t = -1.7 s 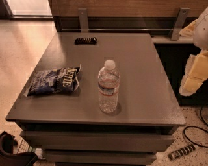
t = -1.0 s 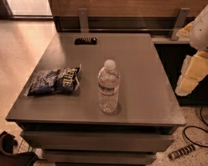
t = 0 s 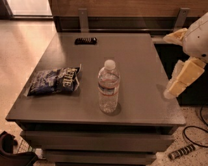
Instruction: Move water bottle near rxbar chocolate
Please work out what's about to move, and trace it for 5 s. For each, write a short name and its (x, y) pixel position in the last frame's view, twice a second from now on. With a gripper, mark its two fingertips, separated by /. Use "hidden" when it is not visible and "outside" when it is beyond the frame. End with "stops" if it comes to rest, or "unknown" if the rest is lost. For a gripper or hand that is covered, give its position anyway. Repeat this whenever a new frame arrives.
clear plastic water bottle: (109, 88) (109, 88) (109, 88) (109, 88) (109, 88) (109, 88) (109, 89) (108, 89) (108, 90) (114, 71) (120, 52)
robot gripper: (164, 39)/(167, 95) (144, 49)/(152, 103) (127, 57)/(139, 109) (125, 56)/(137, 109) (119, 58)/(127, 112) (110, 64)/(114, 109) (101, 73)/(101, 95) (100, 74)/(100, 94) (99, 75)/(99, 94) (106, 58)/(106, 72) (113, 41)/(113, 51)

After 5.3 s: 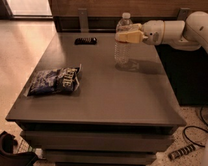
clear plastic water bottle: (124, 40) (122, 33) (120, 26) (116, 22) (109, 24) (104, 26) (105, 29) stops
robot gripper: (118, 29)/(117, 36) (116, 23)/(115, 29) (114, 17)/(113, 22) (111, 14)/(109, 18) (104, 15)/(102, 20) (99, 18)/(98, 22) (100, 21)/(98, 26) stops

